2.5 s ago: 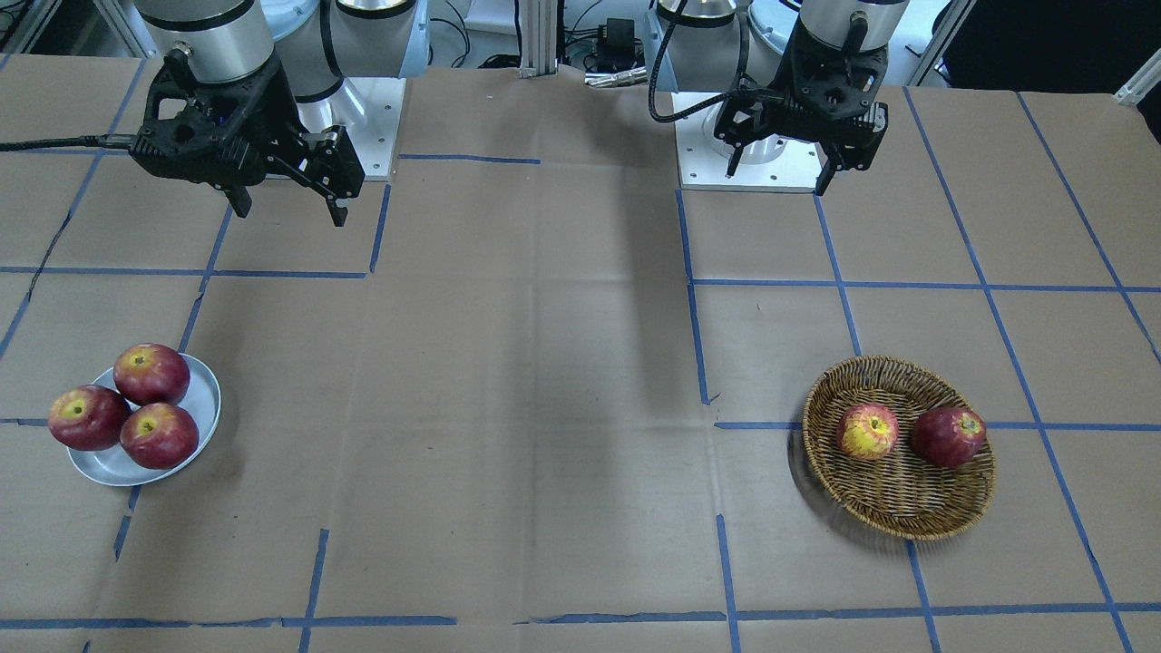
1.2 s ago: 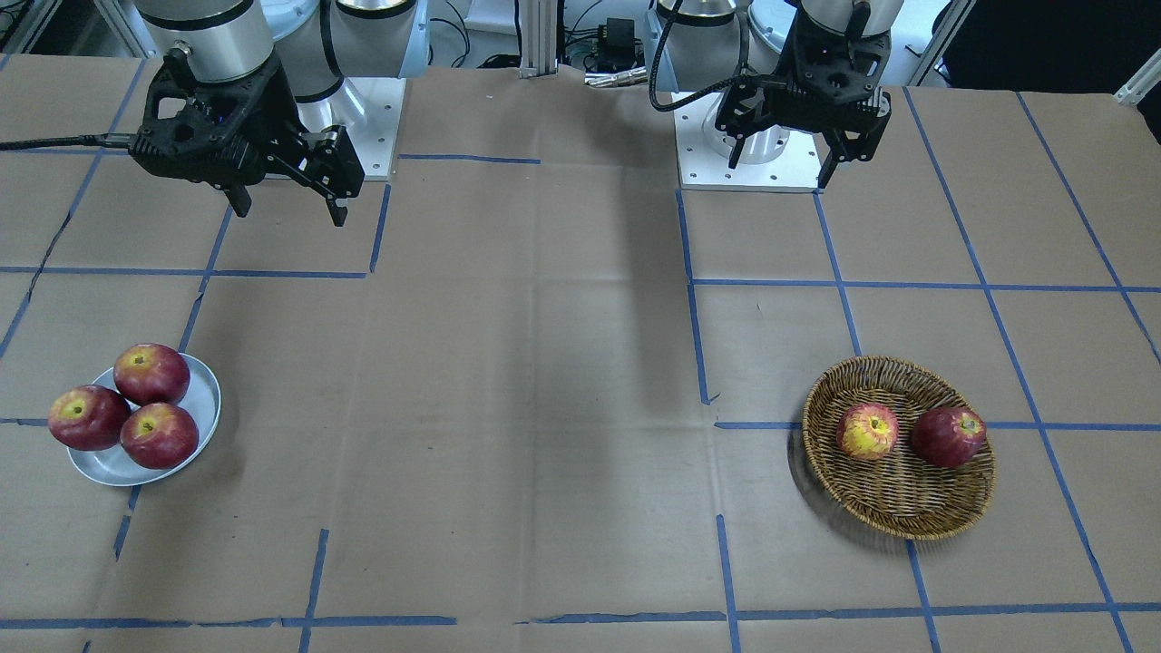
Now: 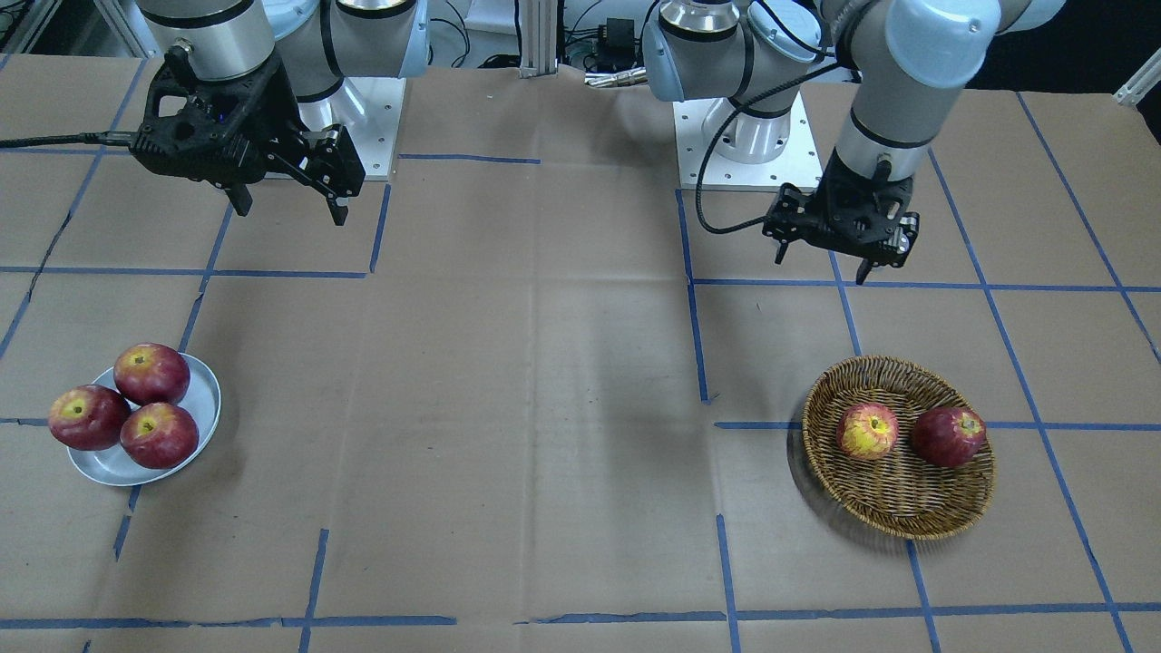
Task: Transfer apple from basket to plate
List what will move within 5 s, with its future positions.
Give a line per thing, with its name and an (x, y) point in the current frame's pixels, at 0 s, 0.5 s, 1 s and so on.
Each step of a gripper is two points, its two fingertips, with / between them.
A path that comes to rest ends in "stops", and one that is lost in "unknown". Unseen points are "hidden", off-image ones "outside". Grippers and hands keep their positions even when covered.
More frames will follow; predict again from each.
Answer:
yellow-red apple: (869, 432) (869, 432) (867, 433) (865, 433) (851, 434) (837, 434) (823, 434) (683, 415) (579, 406) hidden hidden
robot's left gripper: (852, 277)/(779, 258) (897, 365)/(827, 342) (898, 434)/(831, 409) (894, 442)/(829, 417) (899, 441)/(836, 419) (887, 444)/(843, 432) (851, 440)/(810, 433) (702, 411)/(661, 410) (581, 412)/(541, 411) (558, 418)/(519, 417) (557, 419)/(517, 417)

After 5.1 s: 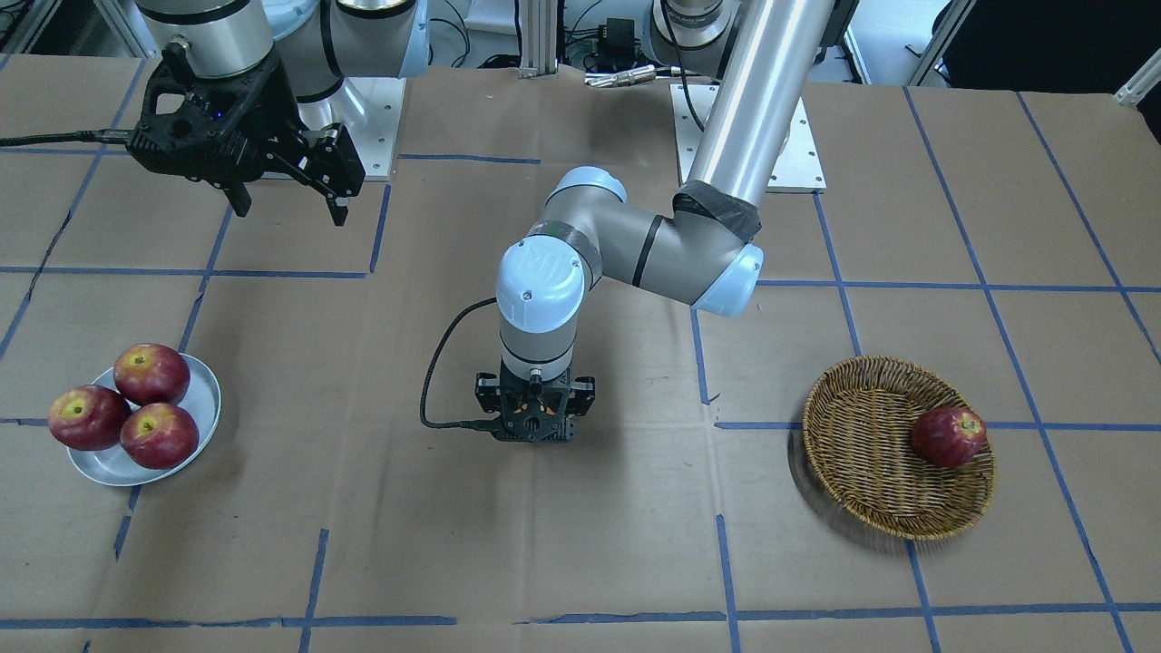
yellow-red apple: hidden hidden hidden (530, 412) hidden hidden hidden hidden (370, 379) (283, 383) (162, 389)
robot's left gripper: (559, 418)/(513, 416) (568, 401)/(502, 398) (625, 351)/(552, 346) (778, 232)/(697, 227) (808, 193)/(726, 176) (812, 207)/(730, 188) stops
robot's right gripper: (338, 219)/(250, 210) (336, 219)/(248, 210) (342, 232)/(254, 224) (403, 284)/(318, 279) (521, 349)/(443, 348) (564, 403)/(495, 404) (562, 416)/(500, 416) (549, 418)/(509, 418) (465, 390)/(420, 389) (223, 368)/(172, 373) (105, 367)/(55, 378)

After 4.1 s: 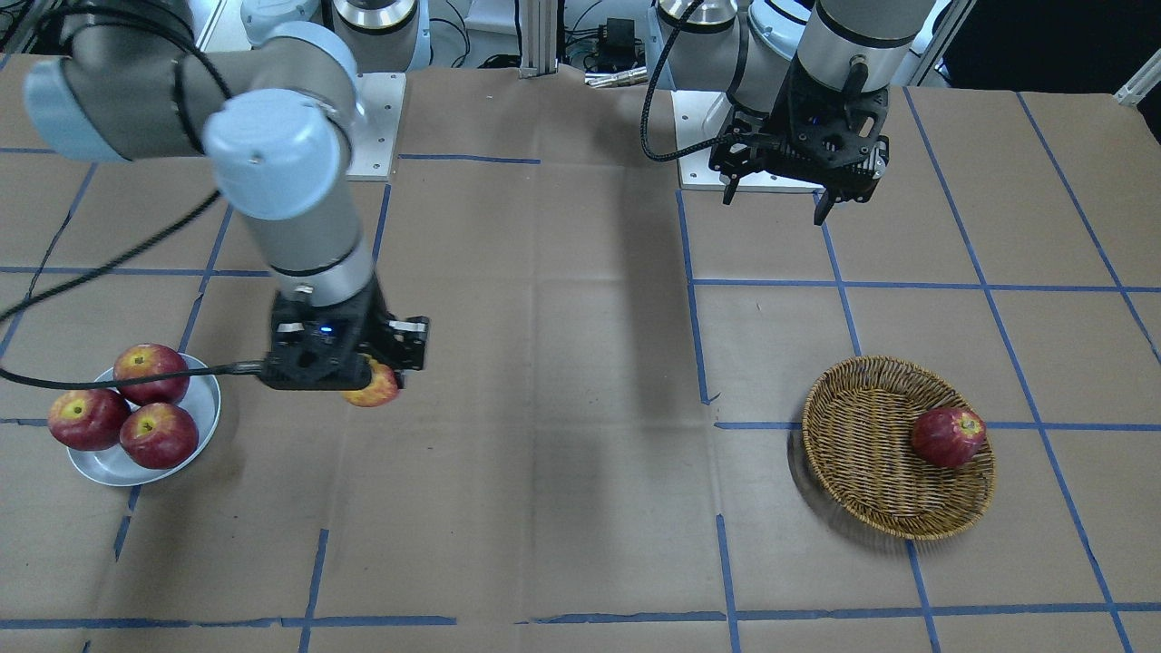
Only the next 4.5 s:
yellow-red apple: (370, 379) (250, 385) (129, 391) (77, 394) (92, 394) (111, 392) stops
robot's right gripper: (403, 380)/(356, 381) (163, 365)/(112, 372) (108, 374)/(59, 386) (117, 393)/(71, 404) (139, 390)/(95, 401) (141, 385)/(69, 401) (132, 361)/(42, 382) (249, 268)/(157, 279) (316, 229)/(225, 232) (318, 221)/(226, 220)

